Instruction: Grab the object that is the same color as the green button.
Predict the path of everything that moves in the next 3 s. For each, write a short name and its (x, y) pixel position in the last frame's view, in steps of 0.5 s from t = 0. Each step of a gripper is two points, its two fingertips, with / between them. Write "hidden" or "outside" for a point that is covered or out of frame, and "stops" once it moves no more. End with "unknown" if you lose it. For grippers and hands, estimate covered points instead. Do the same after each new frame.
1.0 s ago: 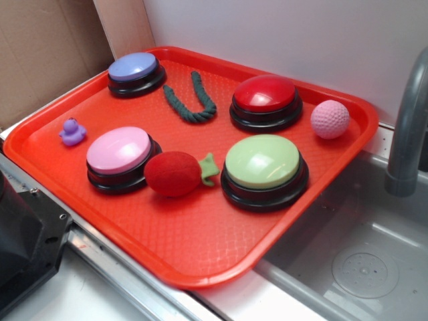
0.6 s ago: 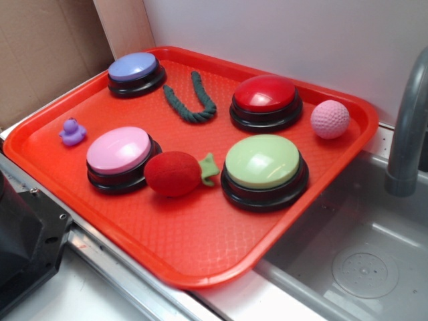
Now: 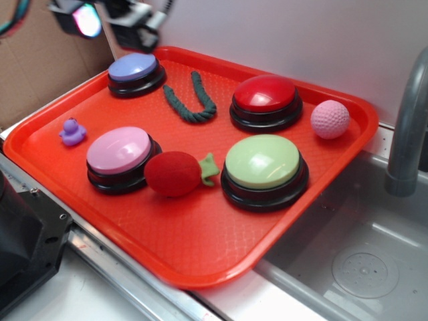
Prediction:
dark green rope: (192, 104) (192, 104) (192, 104) (192, 104) (190, 102) (187, 102) (177, 103)
robot's right gripper: (101, 40)/(147, 50) (169, 74)/(207, 92) (190, 91)/(212, 115) (194, 108)/(214, 134) (200, 109)/(220, 127) (192, 111)/(203, 120) (192, 112)/(199, 118)

